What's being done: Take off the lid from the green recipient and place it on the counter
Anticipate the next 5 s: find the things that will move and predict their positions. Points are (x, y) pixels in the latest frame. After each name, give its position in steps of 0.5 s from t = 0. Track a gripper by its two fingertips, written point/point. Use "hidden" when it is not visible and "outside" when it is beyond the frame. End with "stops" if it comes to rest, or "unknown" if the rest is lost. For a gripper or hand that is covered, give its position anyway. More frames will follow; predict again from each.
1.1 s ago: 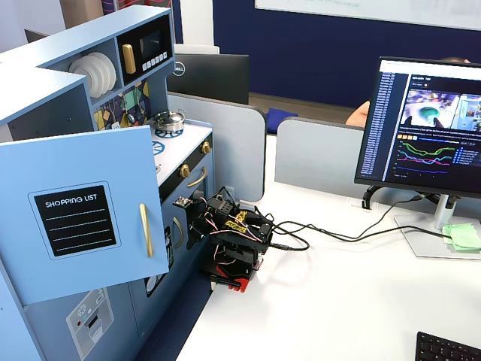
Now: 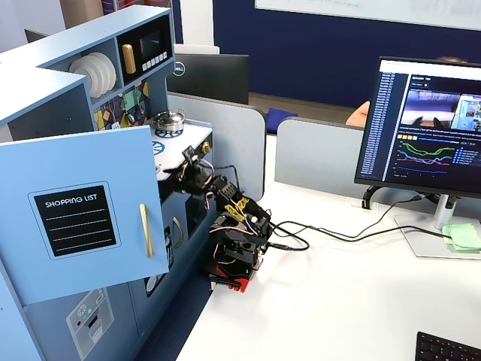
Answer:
green lid: hidden hidden hidden hidden hidden (140, 120) (150, 128) (157, 140) (158, 150) stops
black robot gripper: (156, 193)/(162, 171) (144, 174)/(149, 153) (136, 160)/(139, 145) (133, 158)/(135, 151) (134, 158)/(135, 153) (144, 141)/(145, 136) (158, 136)/(160, 131) (164, 147)/(166, 141) (165, 156)/(166, 151) (161, 161)/(166, 156) (163, 178)/(169, 173)

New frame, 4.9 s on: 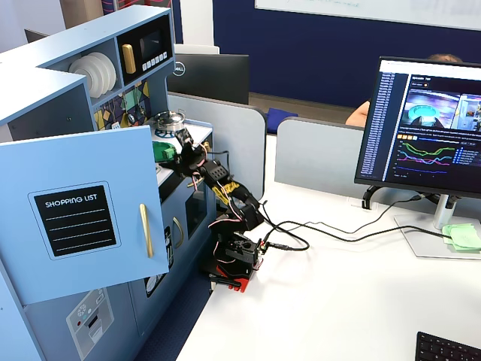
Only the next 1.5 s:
black robot gripper: (159, 165)/(166, 159) (179, 224)/(181, 221) (192, 251)/(194, 248) (189, 249)/(191, 247)

